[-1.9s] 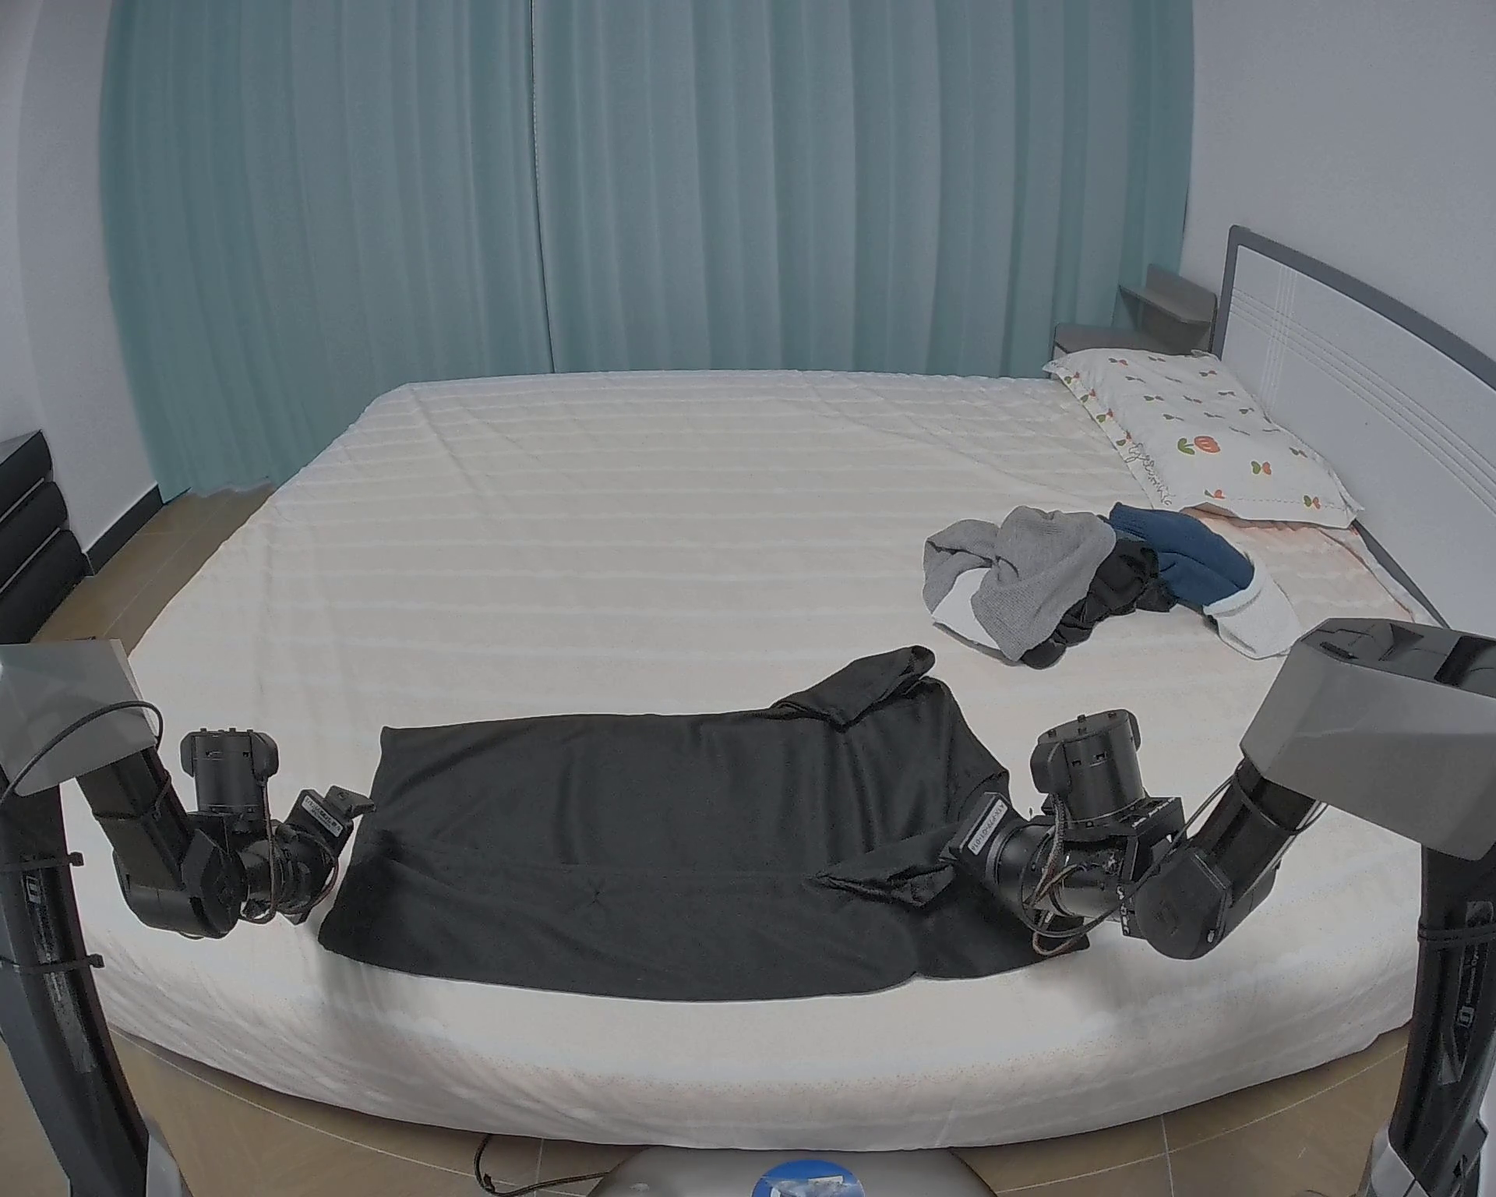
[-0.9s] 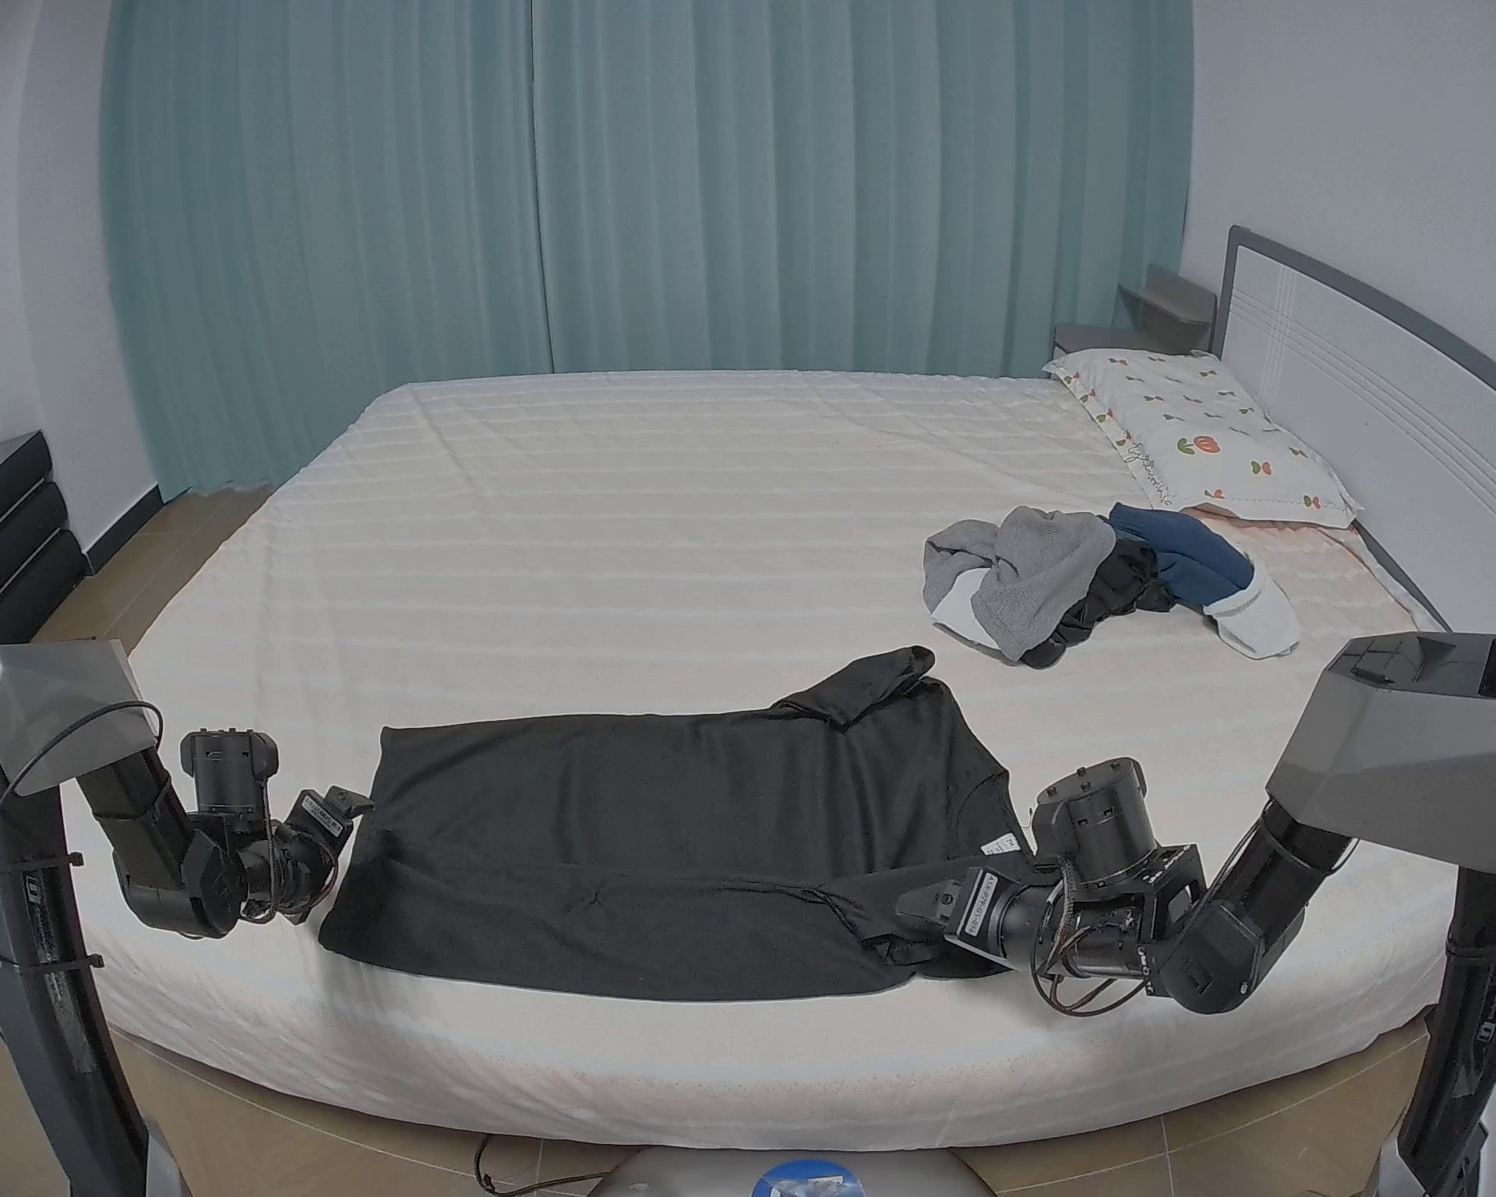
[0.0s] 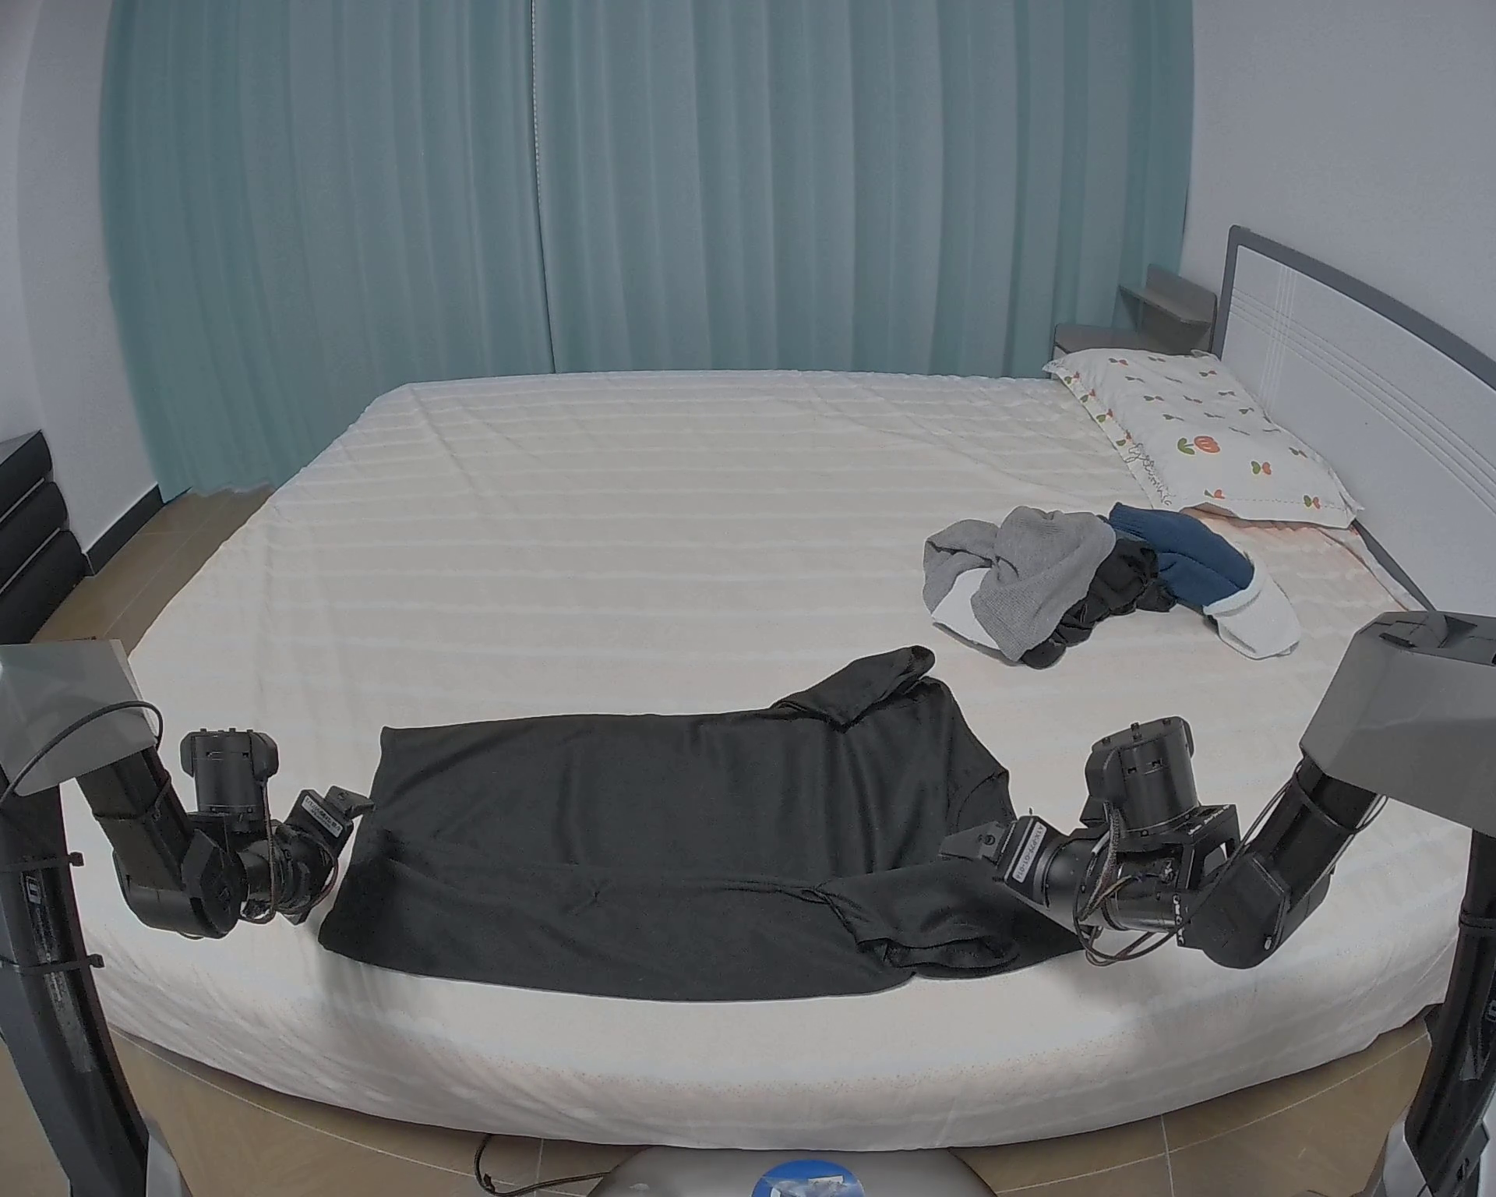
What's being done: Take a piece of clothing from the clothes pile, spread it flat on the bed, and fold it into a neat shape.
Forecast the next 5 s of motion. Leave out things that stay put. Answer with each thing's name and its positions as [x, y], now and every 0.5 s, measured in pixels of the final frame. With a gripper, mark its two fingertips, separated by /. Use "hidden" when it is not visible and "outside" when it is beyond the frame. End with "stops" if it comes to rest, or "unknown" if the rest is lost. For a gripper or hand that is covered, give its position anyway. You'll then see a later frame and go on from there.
black T-shirt: [708, 846] [708, 846] [708, 846] [708, 846] [720, 846] [732, 866] [736, 878] stops
robot's left gripper: [325, 885]/[368, 808] [325, 885]/[369, 807] [326, 882]/[368, 804] [327, 877]/[370, 797] [327, 876]/[370, 796] [328, 878]/[372, 798] [328, 856]/[370, 775] [332, 789]/[377, 710] [382, 755]/[435, 695] [388, 775]/[445, 726] [411, 762]/[427, 749]
robot's right gripper: [950, 834]/[1029, 886] [875, 816]/[948, 874] [869, 863]/[945, 913] [946, 788]/[1003, 857] [963, 777]/[1017, 848] [969, 768]/[1022, 839] [972, 770]/[1024, 841] [982, 767]/[1033, 838] [990, 759]/[1037, 827] [980, 801]/[1031, 861] [979, 792]/[1028, 852]

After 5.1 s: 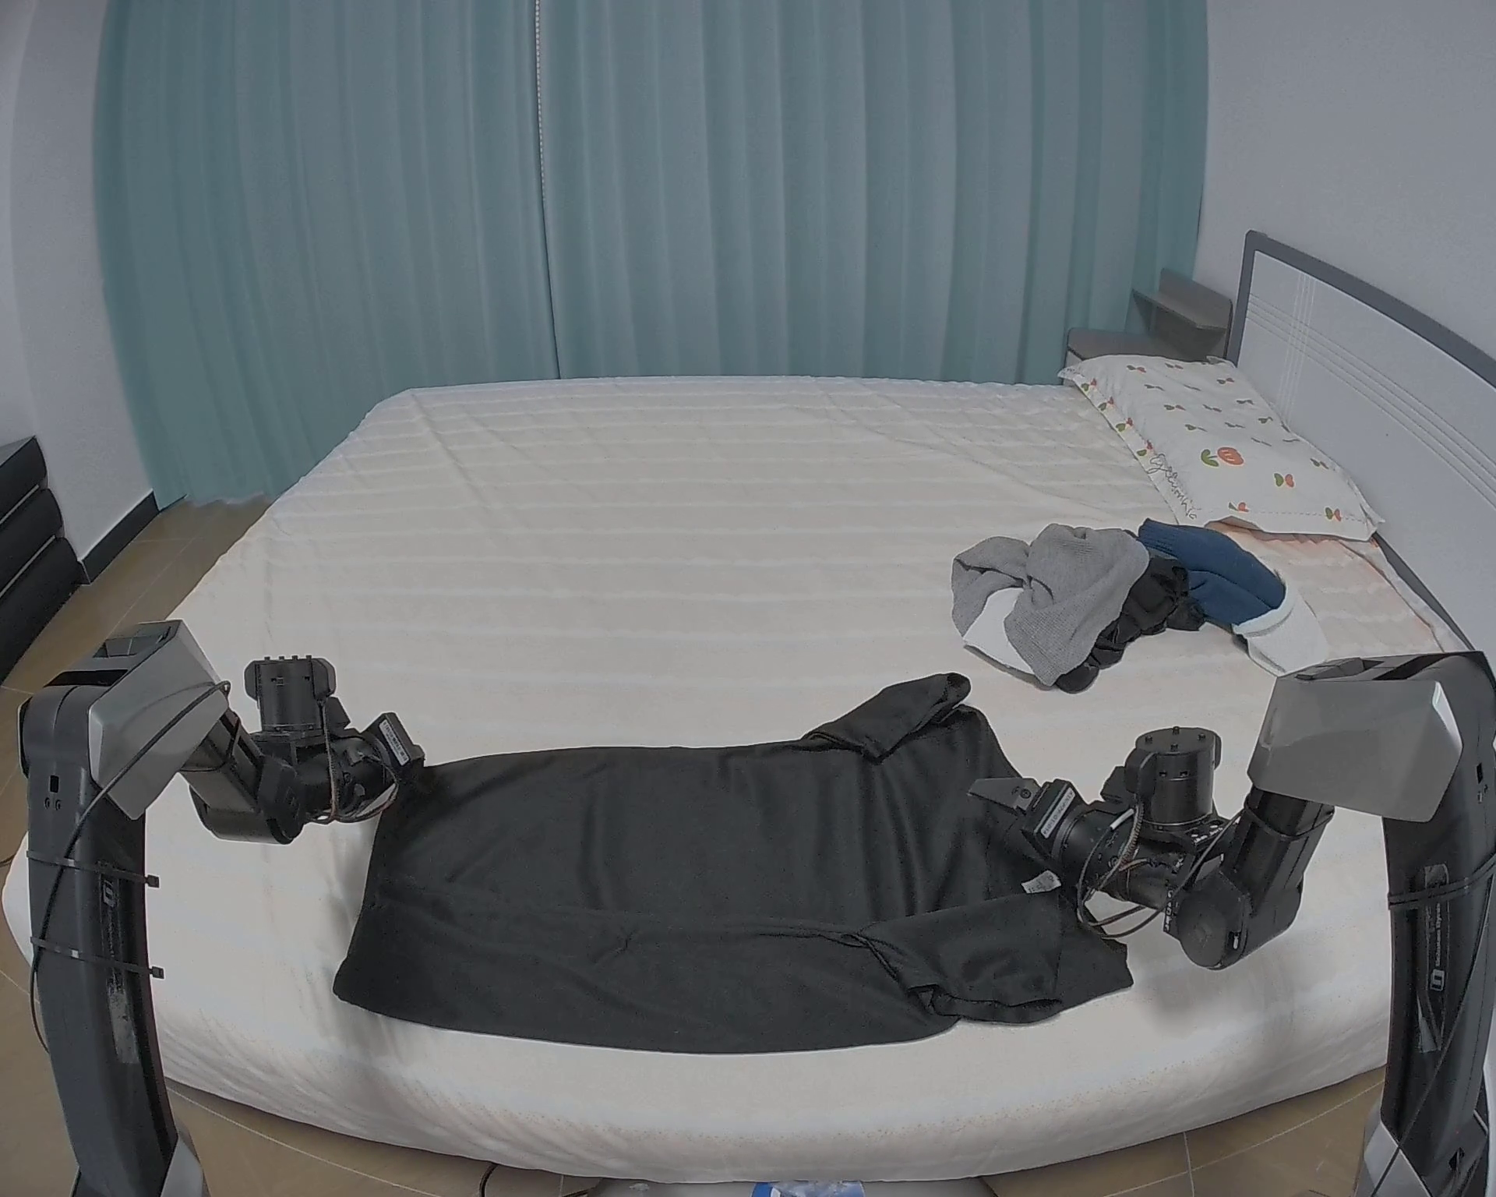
robot's left gripper: [416, 757]/[420, 753] [401, 752]/[404, 749] [398, 762]/[401, 759] [392, 756]/[395, 753] [388, 751]/[391, 748] [384, 750]/[387, 747] [382, 748]/[385, 745] [378, 739]/[381, 736] [370, 727]/[376, 721] [371, 761]/[420, 703] [387, 778]/[437, 730]
robot's right gripper: [979, 778]/[1029, 838] [944, 753]/[1013, 798] [921, 702]/[1003, 718] [945, 686]/[1022, 705] [950, 703]/[1024, 720] [950, 702]/[1025, 719] [974, 711]/[1002, 717] [1003, 691]/[1007, 693] [1004, 691]/[1008, 692] [997, 698]/[1001, 699] [990, 701]/[994, 702]

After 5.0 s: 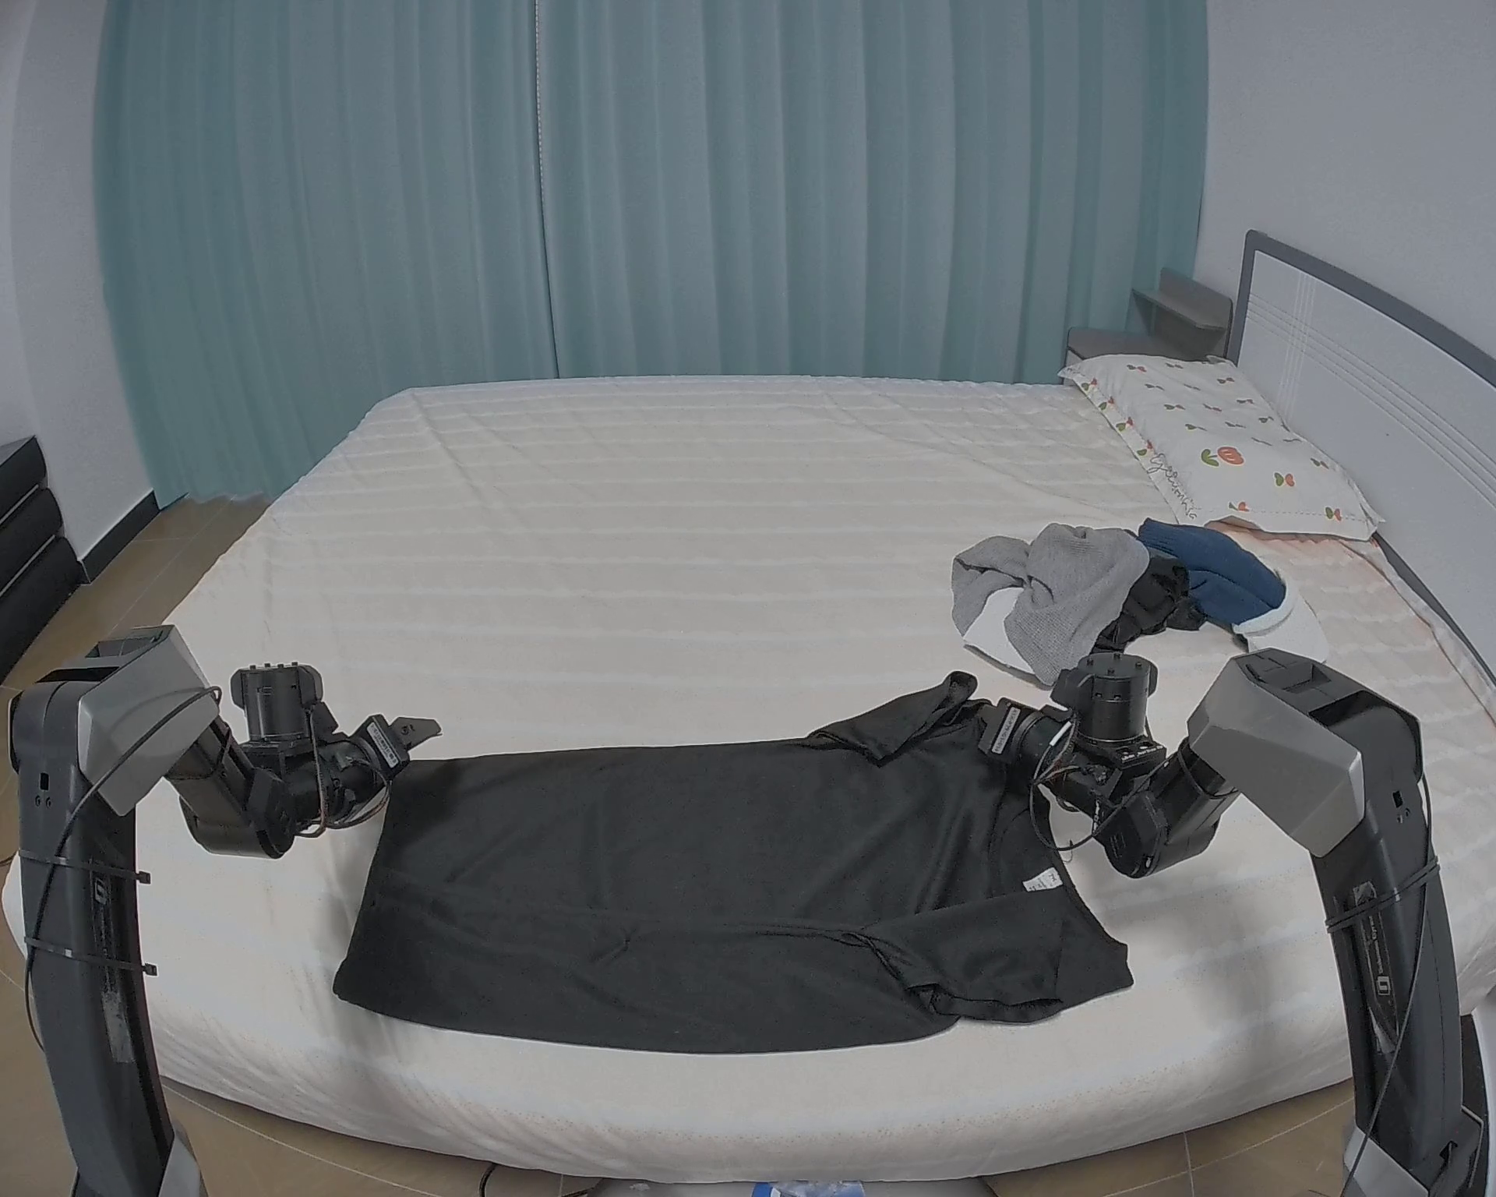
robot's left gripper: [387, 778]/[437, 730] [410, 766]/[413, 763] [381, 740]/[384, 737] [368, 726]/[371, 722] [365, 724]/[368, 721] [354, 714]/[356, 711] [352, 719]/[355, 715] [351, 722]/[354, 719] [347, 712]/[350, 709] [343, 734]/[346, 731] [332, 743]/[335, 741]
robot's right gripper: [990, 701]/[994, 702] [991, 694]/[994, 696] [1009, 674]/[1013, 676] [1017, 674]/[1020, 676] [1022, 673]/[1025, 675] [1021, 676]/[1024, 678] [1023, 691]/[1026, 693] [1031, 674]/[1034, 677] [1022, 689]/[1025, 691] [1032, 717]/[1035, 719] [1034, 689]/[1037, 691]

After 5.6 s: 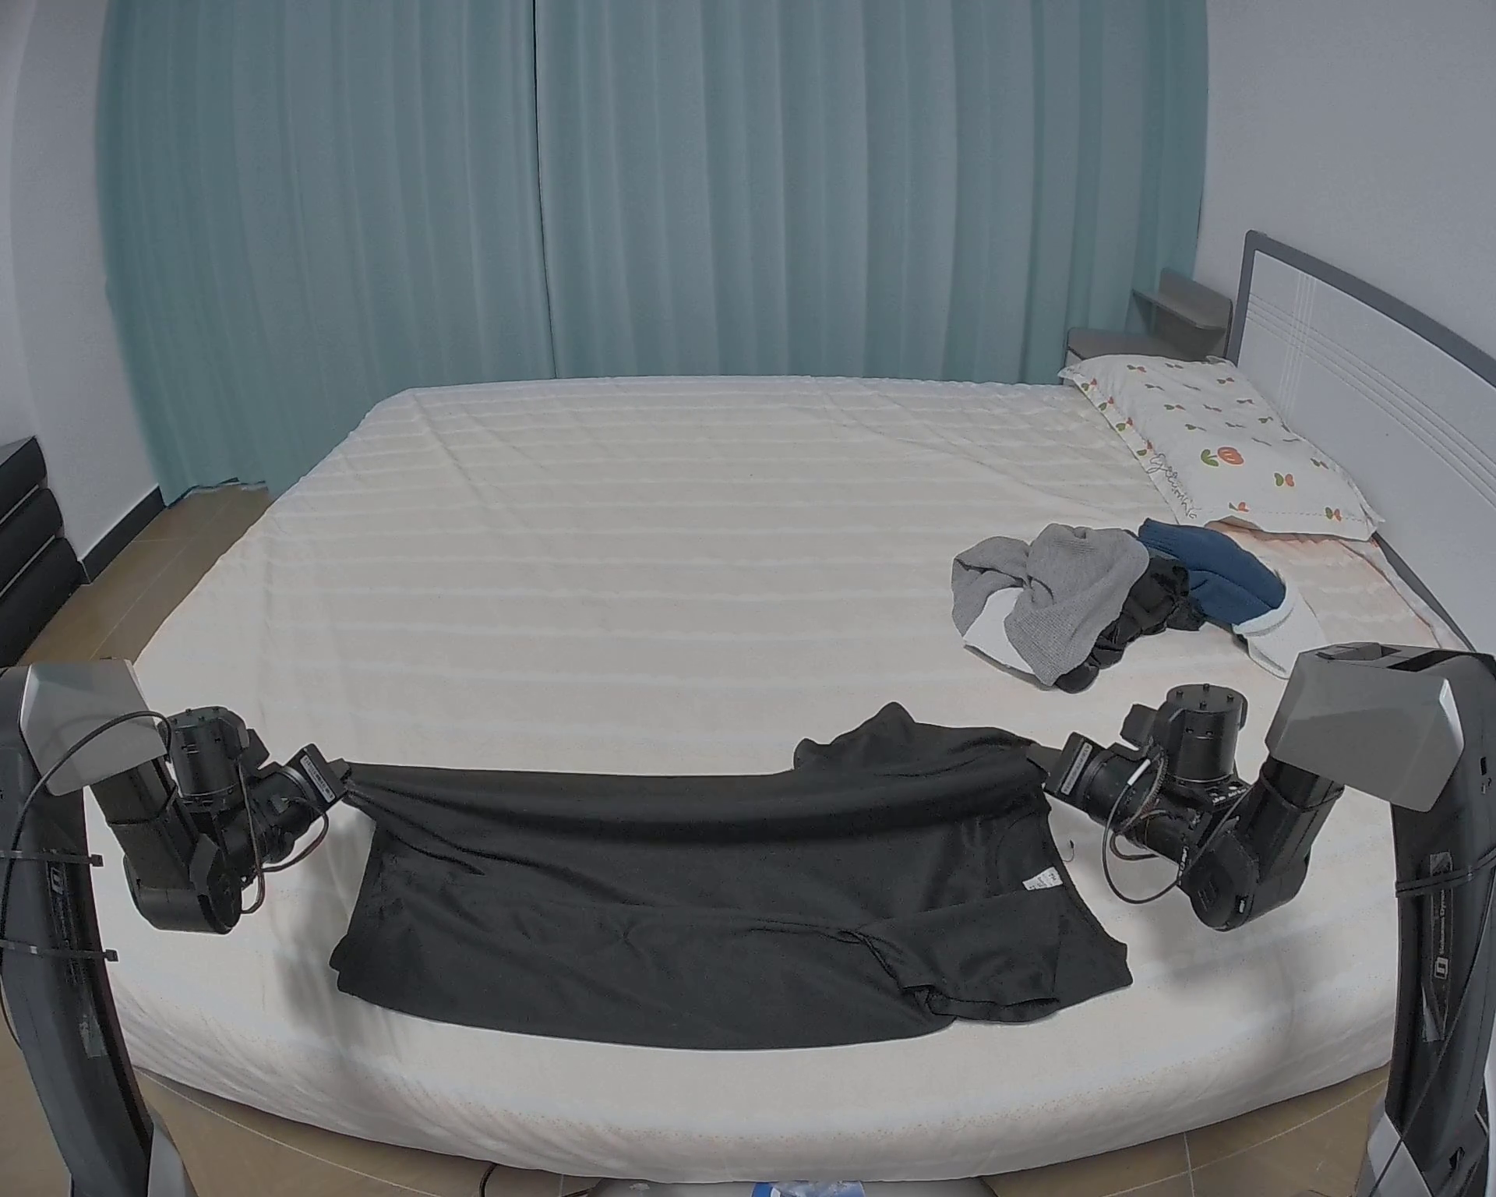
robot's left gripper: [340, 769]/[343, 766] [338, 835]/[342, 833] [333, 873]/[353, 864] [307, 866]/[367, 821] [336, 833]/[388, 769] [365, 824]/[405, 783] [365, 811]/[367, 807] [362, 808]/[365, 804] [362, 810]/[365, 806] [347, 835]/[384, 787] [329, 843]/[376, 773]
robot's right gripper: [1040, 740]/[1043, 742] [1056, 841]/[1060, 842] [1050, 853]/[1082, 863] [1041, 791]/[1096, 835] [1021, 761]/[1067, 822] [1015, 767]/[1061, 828] [1015, 768]/[1060, 829] [1016, 776]/[1057, 827] [1046, 786]/[1048, 789] [1030, 749]/[1077, 805] [1011, 748]/[1076, 786]

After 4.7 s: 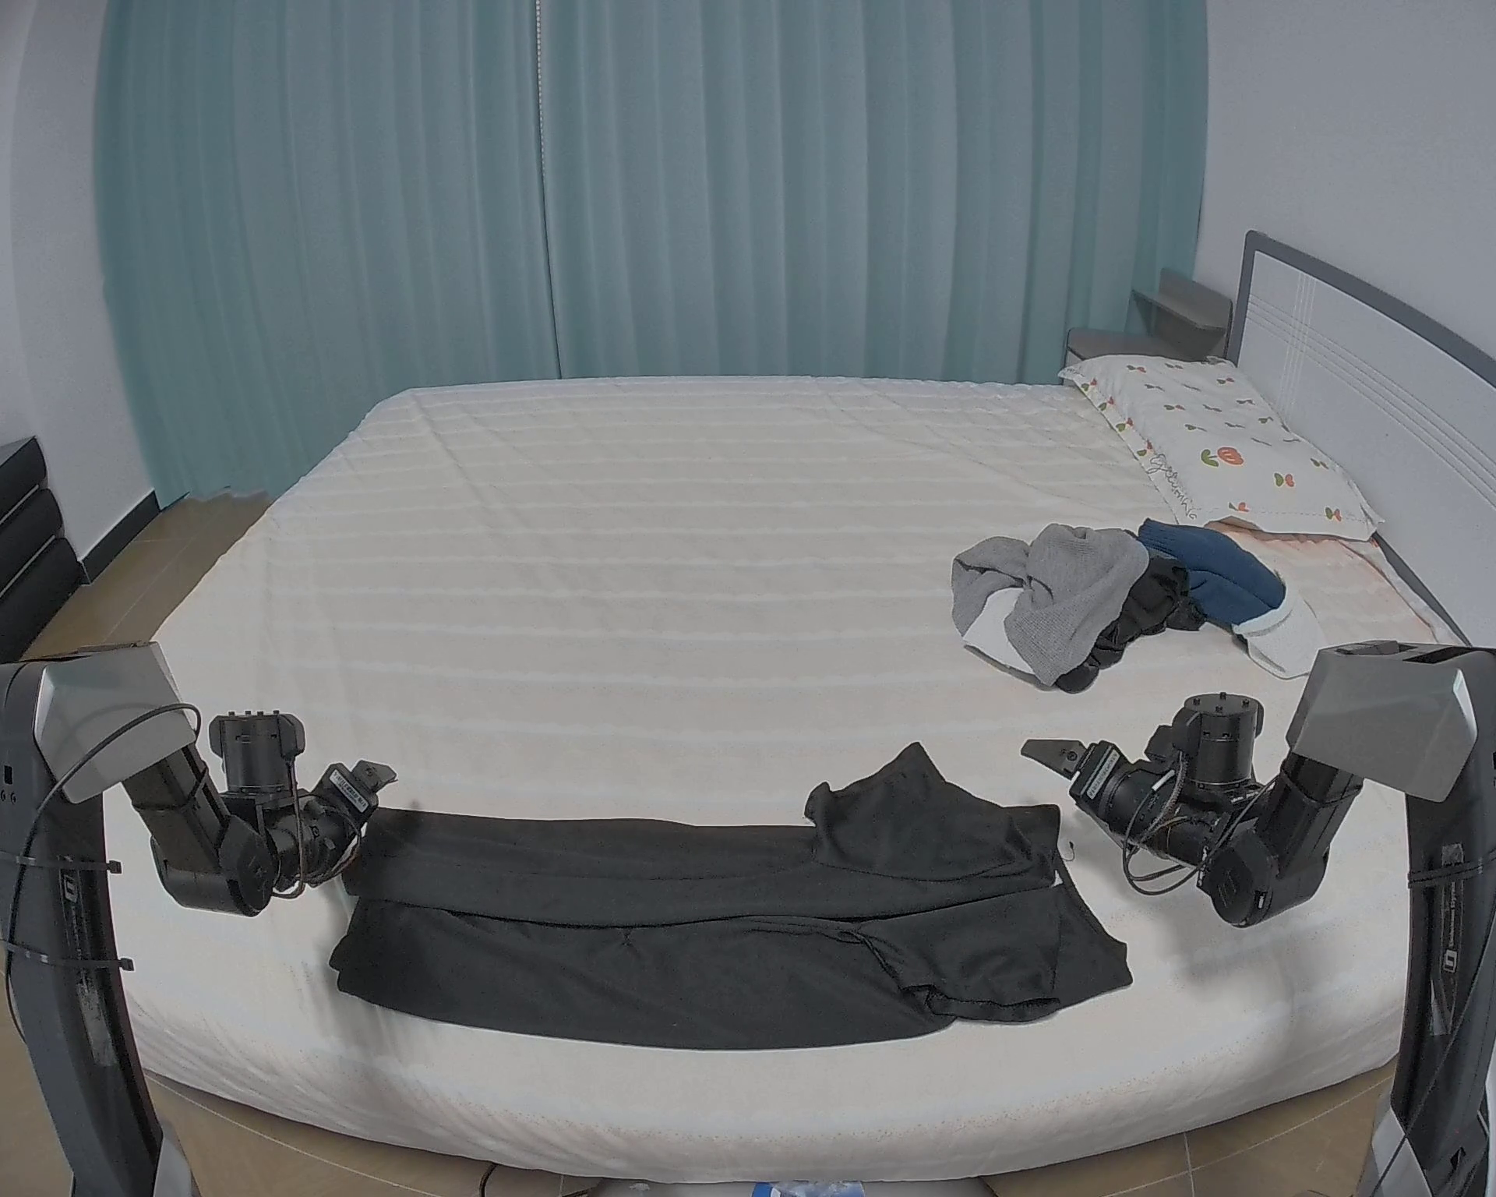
robot's left gripper: [340, 845]/[390, 777] [323, 839]/[370, 768] [322, 839]/[368, 767] [322, 838]/[368, 767] [321, 838]/[367, 767] [321, 840]/[368, 768] [325, 850]/[378, 784] [333, 883]/[396, 831] [341, 887]/[404, 837] [348, 884]/[394, 848] [363, 864]/[366, 861]
robot's right gripper: [1030, 737]/[1081, 790] [985, 760]/[1052, 792] [960, 780]/[1019, 804] [1004, 815]/[1008, 816] [1038, 840]/[1042, 842] [1047, 892]/[1051, 893] [1023, 851]/[1081, 889] [1030, 857]/[1083, 903] stops

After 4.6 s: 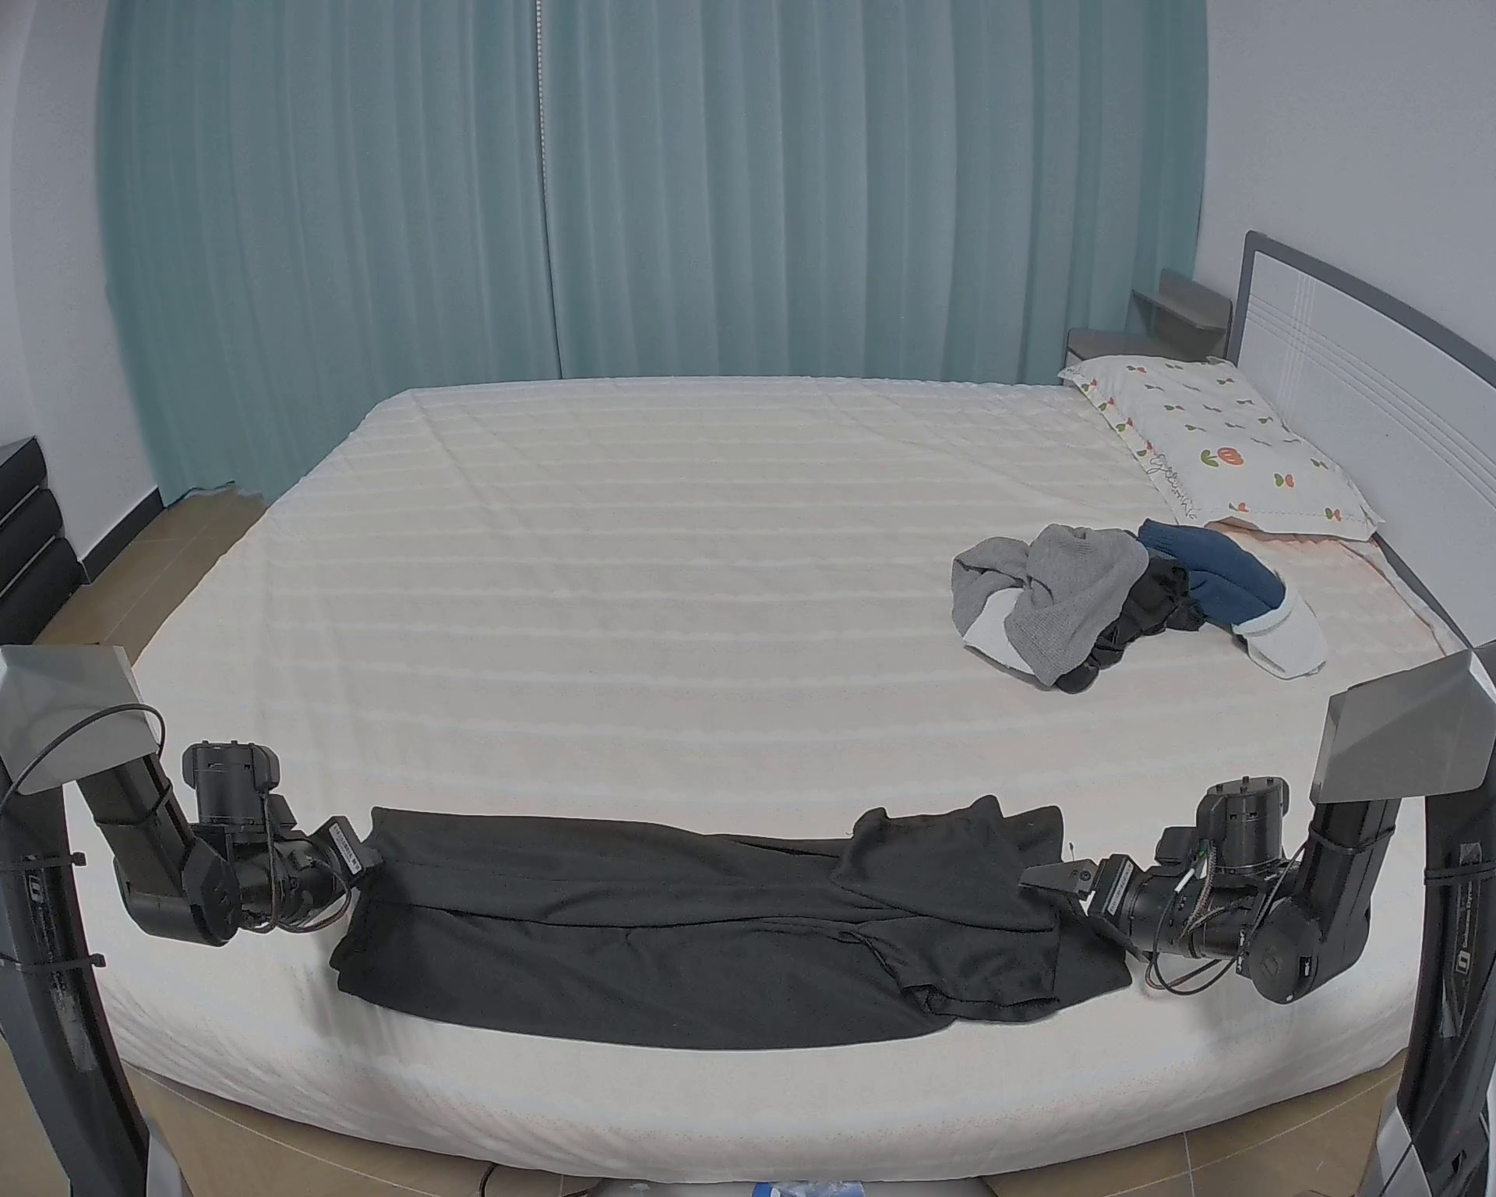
black T-shirt: [739, 926] [739, 926] [739, 926] [739, 926] [739, 926] [737, 926] [735, 917] [731, 903] [725, 895] [708, 889] [661, 892]
robot's left gripper: [364, 870]/[377, 860] [357, 861]/[361, 858] [330, 874]/[382, 832] [348, 864]/[417, 825] [367, 885]/[440, 854] [400, 885]/[406, 882] [397, 882]/[403, 879] [387, 860]/[394, 858] [388, 842]/[394, 838] [388, 802]/[394, 799] [441, 800]/[449, 797]
robot's right gripper: [1028, 867]/[1081, 913] [1027, 866]/[1080, 912] [1027, 866]/[1080, 912] [1027, 866]/[1080, 912] [1026, 868]/[1079, 913] [1026, 868]/[1079, 913] [1050, 837]/[1098, 889] [1052, 825]/[1099, 878] [1055, 817]/[1101, 872] stops

